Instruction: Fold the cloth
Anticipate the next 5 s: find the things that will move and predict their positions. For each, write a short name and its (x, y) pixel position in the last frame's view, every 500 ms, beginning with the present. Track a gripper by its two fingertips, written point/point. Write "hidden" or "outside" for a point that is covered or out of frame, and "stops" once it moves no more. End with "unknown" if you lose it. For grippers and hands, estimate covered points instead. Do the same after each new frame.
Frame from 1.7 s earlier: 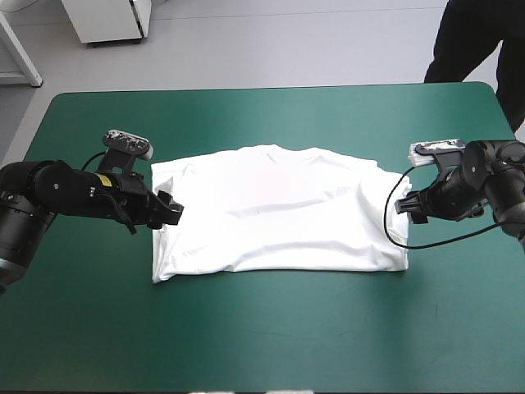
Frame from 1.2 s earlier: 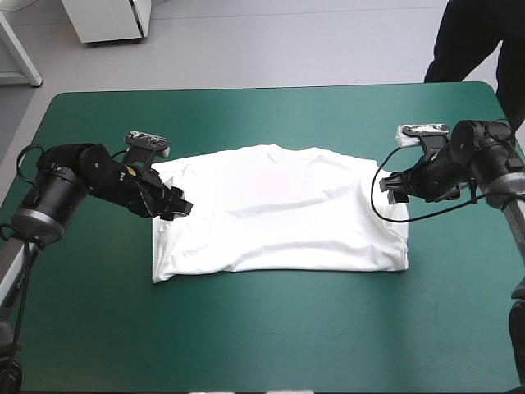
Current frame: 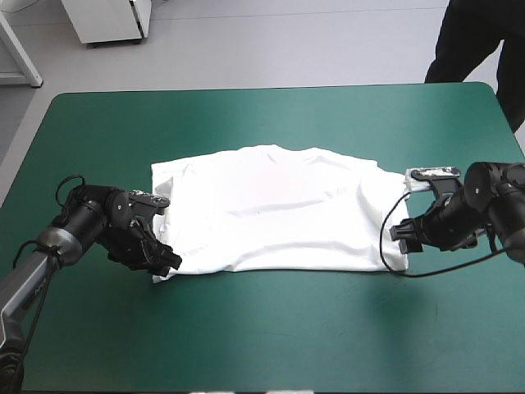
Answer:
left gripper: (180, 263)/(162, 275) (185, 265)/(169, 278) (181, 264)/(170, 275) (177, 266)/(171, 272) (171, 259)/(166, 264) (165, 251)/(160, 256) (162, 241)/(157, 245) (164, 229)/(159, 234) (165, 217)/(160, 222) (171, 211)/(159, 216) (176, 206)/(159, 211)
right gripper: (391, 233)/(404, 252) (396, 259)/(410, 275) (391, 261)/(404, 277) (385, 253)/(393, 264) (388, 239)/(395, 247) (392, 224)/(399, 230) (391, 207)/(398, 212) (385, 187)/(391, 192) (378, 167)/(384, 172) (378, 158)/(386, 168) (380, 152)/(388, 166)

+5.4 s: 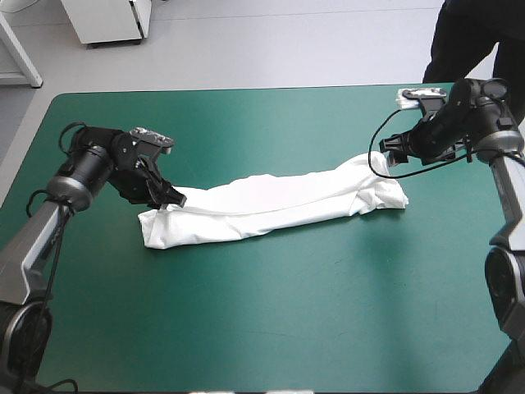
white cloth: (276, 204) (276, 204) (276, 204) (276, 204) (276, 204) (276, 204) (275, 204) (272, 203) (277, 198) (285, 191) (291, 184)
left gripper: (180, 203)/(158, 208) (214, 189)/(203, 195) (252, 178)/(247, 185) (285, 182)/(280, 188) (288, 196)/(283, 201) (288, 199)/(283, 204) (288, 199)/(283, 204) (288, 199)/(283, 204) (287, 201)/(282, 207) (288, 204)/(283, 210) (292, 190)/(286, 196)
right gripper: (381, 147)/(390, 165) (404, 175)/(409, 187) (417, 188)/(418, 198) (409, 181)/(411, 191) (388, 159)/(394, 175) (382, 158)/(381, 179) (371, 160)/(366, 180) (356, 167)/(356, 185) (359, 153)/(359, 166) (360, 135)/(359, 145) (361, 123)/(361, 132)

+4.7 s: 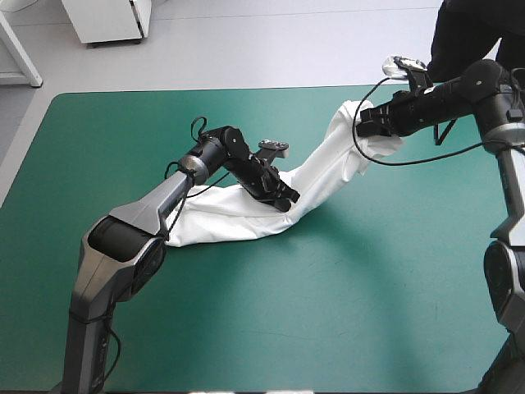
white cloth: (290, 186) (291, 182) (275, 191) (257, 201) (248, 206) (241, 209) (239, 210) (239, 210) (239, 210) (239, 210) (247, 209)
left gripper: (290, 205)/(285, 211) (294, 178)/(287, 184) (265, 126)/(260, 134) (239, 104)/(235, 115) (228, 110)/(224, 122) (219, 120)/(215, 132) (211, 129)/(207, 142) stops
right gripper: (359, 125)/(358, 134) (363, 122)/(363, 130) (331, 133)/(331, 142) (272, 164)/(275, 173) (245, 176)/(247, 187) (221, 185)/(222, 197) (289, 131)/(290, 146) (304, 155)/(302, 175) (289, 168)/(286, 191) (284, 181)/(282, 199) (293, 188)/(294, 199)

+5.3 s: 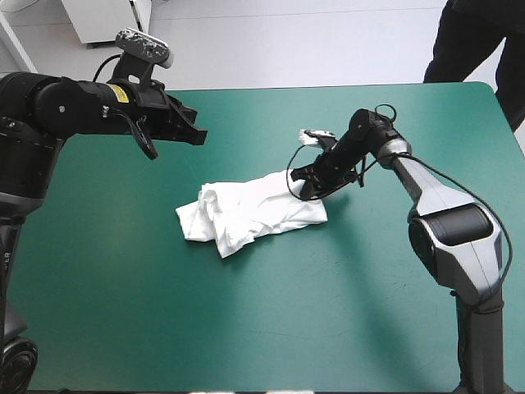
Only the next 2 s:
white cloth: (254, 209) (349, 200) (412, 197) (430, 200) (444, 203)
left gripper: (204, 128)/(203, 144) (198, 118)/(198, 143) (195, 113)/(196, 143) stops
right gripper: (301, 188)/(303, 198) (400, 188)/(401, 198) (466, 190)/(467, 200) (484, 193)/(482, 202) (497, 195)/(495, 204)

